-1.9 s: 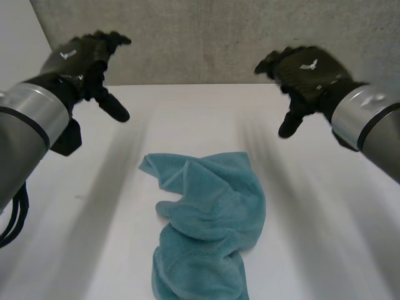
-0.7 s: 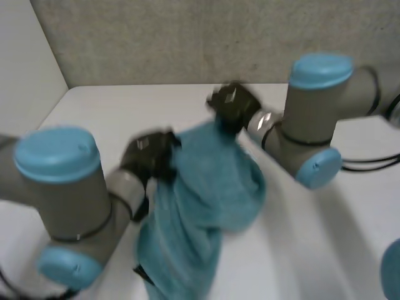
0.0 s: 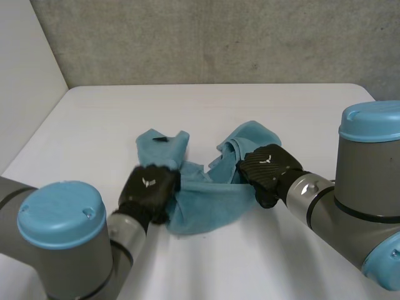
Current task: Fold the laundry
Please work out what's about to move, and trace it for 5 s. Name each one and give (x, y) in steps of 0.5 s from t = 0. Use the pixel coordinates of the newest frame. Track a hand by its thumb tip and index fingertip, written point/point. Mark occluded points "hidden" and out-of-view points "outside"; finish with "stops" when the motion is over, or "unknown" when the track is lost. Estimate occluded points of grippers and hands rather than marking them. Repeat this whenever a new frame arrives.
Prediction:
teal towel: (207, 179) (206, 178) (204, 178) (207, 149) (201, 118) (189, 186) (189, 187) (192, 182) (190, 183) (191, 124) (194, 50)
left black robot hand: (172, 201)/(178, 179) (173, 187)/(185, 165) (174, 172)/(192, 151) (155, 127)/(162, 106) (108, 120)/(113, 89) (119, 218)/(135, 178) (136, 202)/(159, 160) (131, 179)/(148, 146) (115, 201)/(134, 164) outside outside
right black robot hand: (258, 197)/(239, 169) (260, 193)/(240, 165) (262, 189)/(241, 160) (268, 133)/(250, 105) (282, 99)/(271, 74) (271, 204)/(249, 172) (271, 200)/(249, 168) (280, 234)/(248, 194) (253, 190)/(217, 154) outside outside

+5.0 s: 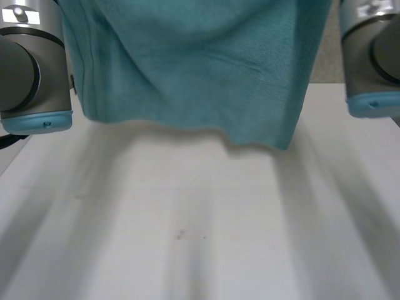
teal towel: (194, 50) (200, 157) (209, 173) (209, 173) (208, 173) (208, 173) (208, 173) (207, 172) (194, 153) (166, 114) (138, 87)
left black robot hand: outside (103, 173)/(111, 139) (96, 186)/(106, 151) (96, 187)/(106, 151) (95, 188)/(105, 152) (95, 189)/(105, 152) (94, 189)/(104, 152) (91, 186)/(101, 150) (80, 157)/(87, 122) (64, 93)/(66, 62) (50, 44)/(48, 15)
right black robot hand: outside (296, 182)/(274, 150) (294, 174)/(265, 137) (284, 199)/(251, 170) (283, 196)/(252, 166) (281, 193)/(254, 162) (281, 192)/(257, 166) (302, 179)/(282, 154) (343, 137)/(327, 106) (363, 88)/(352, 54) (360, 68)/(353, 28)

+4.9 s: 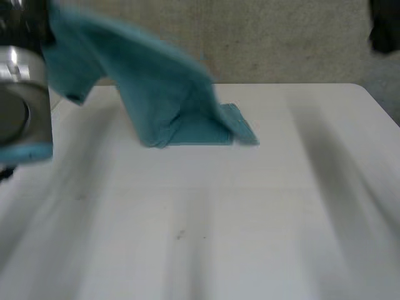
teal towel: (144, 83) (117, 103) (136, 131) (177, 131) (221, 152) (200, 35) (213, 138) (211, 164) stops
left black robot hand: (51, 41)/(49, 14) (45, 53)/(47, 22) outside (56, 74)/(61, 48) (108, 173)/(119, 149) outside (97, 204)/(109, 175) (96, 177)/(126, 129) (100, 171)/(132, 127) (106, 173)/(135, 138) (112, 174)/(138, 149)
right black robot hand: (379, 49)/(373, 13) (285, 147)/(276, 89) (208, 167)/(212, 131) (319, 121)/(309, 98) (338, 184)/(308, 158) outside (310, 180)/(292, 153) (309, 180)/(290, 152) (309, 183)/(289, 153) (308, 186)/(288, 156) (307, 189)/(287, 159)

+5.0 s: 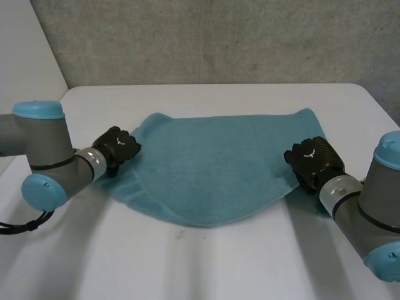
teal towel: (211, 166) (209, 159) (208, 169) (209, 173) (209, 173) (210, 171) (214, 163) (219, 178) (219, 159) (213, 106) (219, 153)
left black robot hand: (112, 174)/(138, 149) (87, 145)/(105, 119) (78, 183)/(97, 153) (81, 209)/(114, 165) (75, 226)/(108, 182) (78, 223)/(104, 188) (62, 178)/(81, 148) (77, 169)/(92, 143) (92, 153)/(103, 128) (87, 108)/(91, 79) (75, 143)/(78, 121)
right black robot hand: (307, 189)/(287, 159) (311, 177)/(294, 149) (319, 186)/(296, 154) (314, 189)/(294, 157) (315, 191)/(298, 161) (316, 192)/(300, 163) (336, 181)/(316, 149) (347, 184)/(324, 156) (337, 176)/(313, 150) (319, 152)/(298, 123) (324, 197)/(308, 175)

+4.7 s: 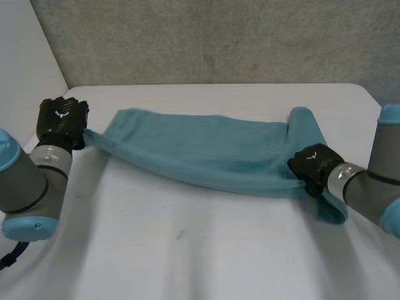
teal towel: (221, 153) (218, 153) (206, 141) (198, 154) (211, 83) (205, 96) (201, 149) (202, 149) (202, 147) (201, 142) (205, 126)
left black robot hand: (82, 144)/(85, 121) (70, 143)/(74, 121) (40, 125)/(45, 100) (33, 127)/(42, 100) outside (68, 150)/(72, 133) (59, 148)/(64, 131) (56, 147)/(60, 130) (55, 147)/(59, 130) (53, 141)/(58, 123) (52, 111)/(56, 91)
right black robot hand: (311, 191)/(291, 166) (332, 200)/(320, 180) (345, 206)/(338, 189) outside outside (321, 189)/(303, 161) (325, 193)/(319, 166) (329, 199)/(327, 173) (331, 194)/(329, 175) (336, 178)/(334, 165) (358, 125)/(355, 109)

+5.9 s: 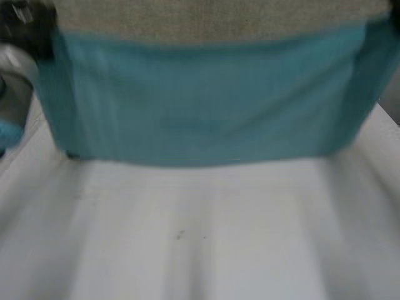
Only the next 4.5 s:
teal towel: (211, 97) (207, 126) (206, 152) (208, 173) (209, 172) (209, 166) (209, 163) (209, 163) (231, 168) (267, 175)
left black robot hand: (49, 57)/(54, 32) (65, 117)/(70, 98) (70, 156)/(77, 139) (58, 164)/(69, 143) (67, 151)/(78, 118) (81, 133)/(92, 85) (91, 145)/(98, 88) (95, 161)/(100, 101) stops
right black robot hand: (398, 30)/(393, 9) (363, 112)/(351, 86) (348, 163)/(330, 134) (362, 166)/(339, 137) (352, 149)/(335, 112) (335, 126)/(327, 79) (346, 162)/(337, 121) (354, 189)/(347, 167) outside outside

